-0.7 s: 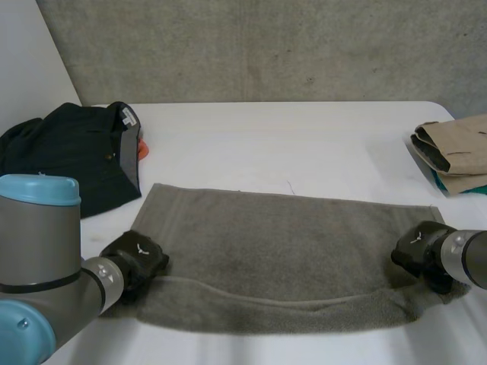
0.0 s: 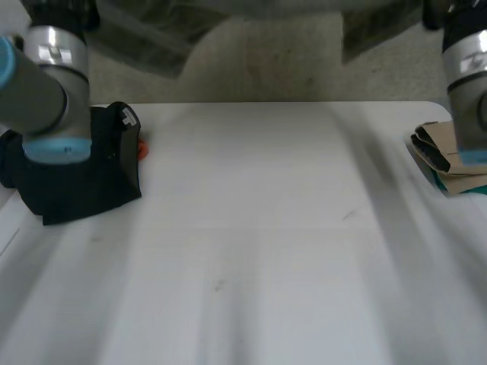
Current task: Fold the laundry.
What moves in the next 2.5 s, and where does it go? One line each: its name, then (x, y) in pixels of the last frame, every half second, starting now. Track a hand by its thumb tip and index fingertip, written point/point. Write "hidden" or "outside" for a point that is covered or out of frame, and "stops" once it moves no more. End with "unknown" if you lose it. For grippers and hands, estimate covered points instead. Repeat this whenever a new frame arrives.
gray towel: (240, 11) (258, 94) (275, 176) (276, 175) (281, 198) (285, 233)
left robot hand: (94, 11)/(92, 2) (126, 88)/(128, 76) (158, 165)/(164, 149) (156, 162)/(161, 146) (141, 211)/(150, 196) (122, 281)/(137, 266)
right robot hand: (428, 11)/(427, 0) (404, 104)/(394, 79) (380, 197)/(361, 158) (380, 202)/(367, 175) (417, 221)/(403, 210) (456, 266)/(435, 253)

